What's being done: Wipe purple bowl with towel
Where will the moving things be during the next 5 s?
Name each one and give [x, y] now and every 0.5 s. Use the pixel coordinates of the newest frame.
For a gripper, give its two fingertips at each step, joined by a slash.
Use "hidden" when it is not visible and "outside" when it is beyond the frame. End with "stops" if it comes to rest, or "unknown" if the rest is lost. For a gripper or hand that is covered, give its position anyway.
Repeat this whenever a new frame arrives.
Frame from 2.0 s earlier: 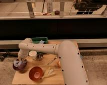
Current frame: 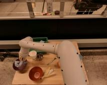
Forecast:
purple bowl: [20, 65] [20, 65] [20, 65] [20, 64] [21, 64] [21, 63] [21, 63] [20, 63] [20, 63] [21, 63] [21, 62]
light blue towel: [19, 64] [19, 63] [20, 62] [20, 62] [21, 63] [19, 63] [18, 64] [20, 65] [22, 64] [21, 63] [19, 63]
robot's right gripper: [22, 60]/[22, 60] [23, 60]/[22, 60] [23, 59]/[22, 59] [24, 60]/[23, 60] [25, 59]/[24, 59] [21, 59]/[20, 59] [18, 62]/[18, 62] [23, 62]/[22, 62] [26, 61]/[25, 61] [24, 58]/[23, 58] [22, 58]/[21, 58]

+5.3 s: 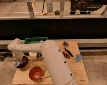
purple bowl: [21, 62] [21, 62] [21, 63] [22, 62] [23, 61] [23, 60] [23, 60] [23, 61] stops
light blue towel: [17, 64] [19, 65] [20, 65] [23, 63] [23, 60] [20, 60] [19, 64] [20, 64] [21, 64] stops
robot's right gripper: [19, 60]/[19, 60] [20, 62]/[19, 62] [24, 62]/[23, 62] [26, 58]/[25, 58] [26, 56]/[25, 56] [21, 57]/[20, 57] [22, 61]/[21, 61] [24, 61]/[24, 61] [25, 61]/[25, 61] stops

